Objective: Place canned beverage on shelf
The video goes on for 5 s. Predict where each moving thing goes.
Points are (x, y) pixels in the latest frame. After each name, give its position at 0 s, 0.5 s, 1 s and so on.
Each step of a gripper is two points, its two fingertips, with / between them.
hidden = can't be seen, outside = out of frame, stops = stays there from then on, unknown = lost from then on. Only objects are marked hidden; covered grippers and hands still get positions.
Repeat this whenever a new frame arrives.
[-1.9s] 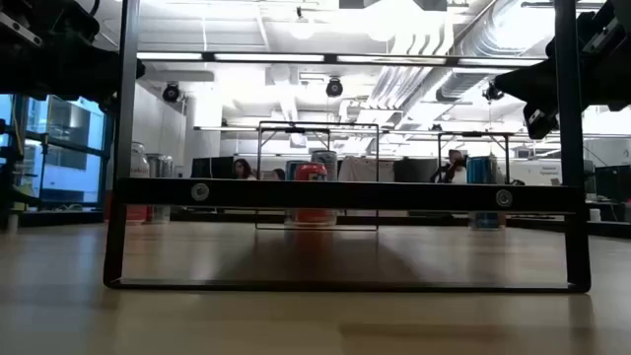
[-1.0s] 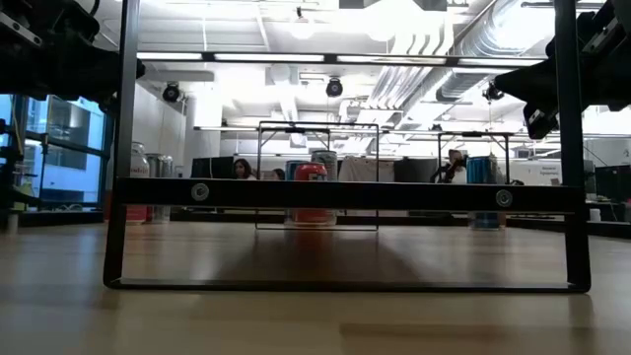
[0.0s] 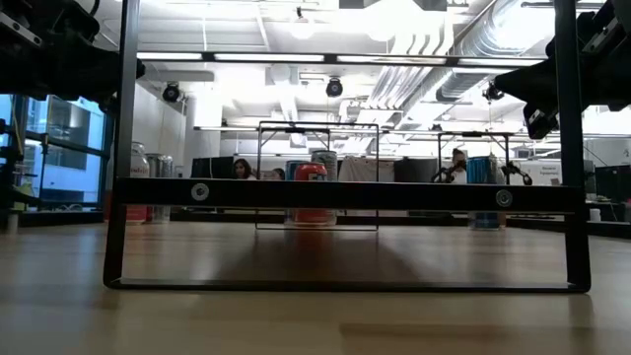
robot's left gripper: (144, 71)/(144, 71) (144, 71)/(144, 71) (145, 68)/(144, 68) outside (195, 26)/(207, 6) (212, 41)/(228, 14) (179, 76)/(205, 57) (129, 93)/(164, 92) (97, 134)/(142, 141) (109, 157)/(155, 158) (114, 168)/(160, 166)

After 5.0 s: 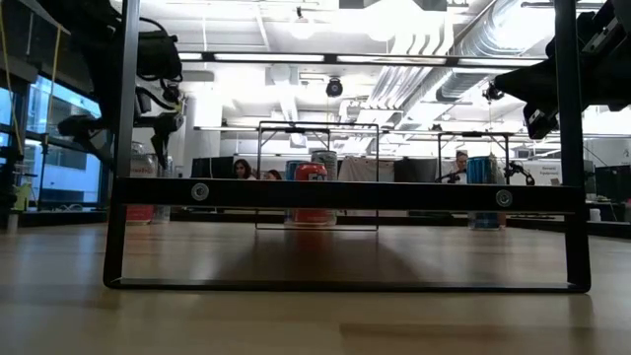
white and pink can: (138, 185) (138, 185) (168, 129) (198, 72) (243, 82) (264, 89) (275, 99) (281, 115) (285, 133) (289, 151) (290, 159)
robot's left gripper: (114, 168)/(160, 166) (118, 169)/(151, 168) (127, 153)/(151, 149) (184, 63)/(194, 46) (246, 67)/(240, 57) (264, 76)/(260, 66) (274, 88)/(273, 75) (279, 113)/(278, 104) (293, 136)/(292, 130) stops

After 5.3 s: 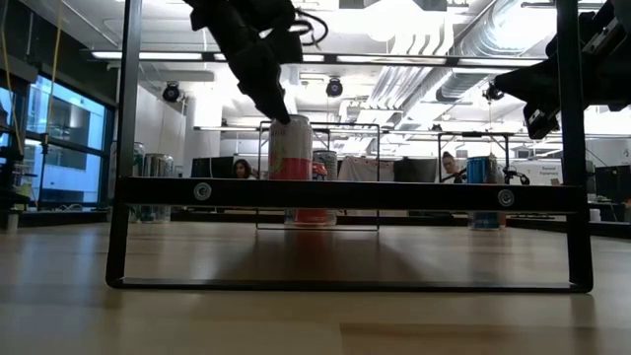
robot's left gripper: (291, 127)/(288, 118) (276, 64)/(281, 34) (270, 1)/outside outside (259, 10)/outside (219, 33)/outside (202, 43)/(212, 6) stops
robot's right gripper: (495, 83)/(495, 83) (495, 83)/(495, 83) (494, 83)/(494, 83) (496, 53)/(496, 53) (490, 46)/(490, 46) (406, 29)/(408, 36) (312, 43)/(334, 69) (273, 44)/(296, 63) (276, 51)/(299, 69) (283, 62)/(312, 89) (286, 76)/(322, 102)

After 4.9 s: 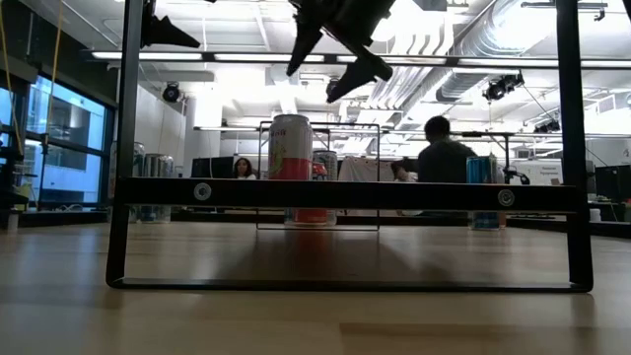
white and pink can: (290, 160) (290, 160) (290, 160) (290, 160) (293, 161) (293, 161) (295, 160) (296, 156) (292, 147) (288, 157) (287, 161)
robot's right gripper: (287, 75)/(324, 101) (300, 101)/(321, 115) (297, 101)/(305, 107) (286, 116)/(294, 123) (285, 119)/(296, 122) (285, 134)/(296, 137) (287, 134)/(294, 136) (285, 127)/(304, 135) (286, 115)/(313, 120) (273, 134)/(300, 133) (269, 134)/(301, 135)

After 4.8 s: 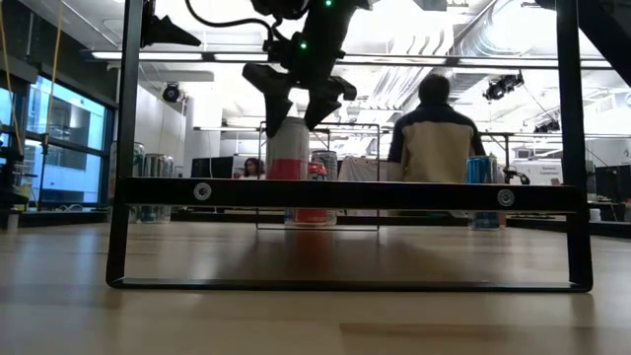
robot's left gripper: (200, 43)/(213, 1) (200, 43)/(213, 1) (200, 43)/(213, 1) (200, 43)/(213, 1) (200, 44)/(212, 2) (202, 41)/outside (218, 4)/outside outside outside (210, 4)/outside (213, 8)/outside
robot's right gripper: (271, 134)/(301, 134) (269, 134)/(301, 134) (265, 133)/(303, 134) (274, 122)/(311, 127) (334, 101)/(353, 103) (424, 104)/(447, 117) (435, 44)/(469, 65) (450, 76)/(490, 86) (466, 136)/(508, 137) (468, 163)/(510, 164) (469, 174)/(510, 176)

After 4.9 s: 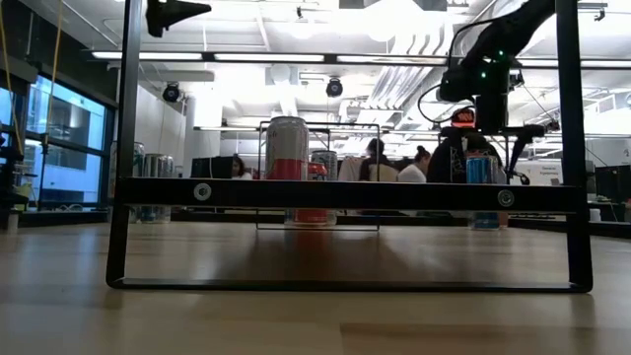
white and orange can: (493, 195) (493, 195) (495, 196) (483, 169) (448, 100) (413, 31) hidden (332, 1) (337, 3) (344, 57) (351, 125)
robot's left gripper: (213, 8)/outside (215, 12)/outside (215, 12)/outside (215, 12)/outside (215, 12)/outside (214, 15)/outside (220, 25)/outside (241, 14)/outside (245, 2)/outside stops
robot's right gripper: (467, 173)/(509, 175) (471, 179)/(513, 180) (477, 185)/(508, 185) (474, 175)/(506, 176) (461, 131)/(489, 137) (406, 17)/(422, 36) outside outside outside (353, 38)/(356, 61) (350, 115)/(349, 124)

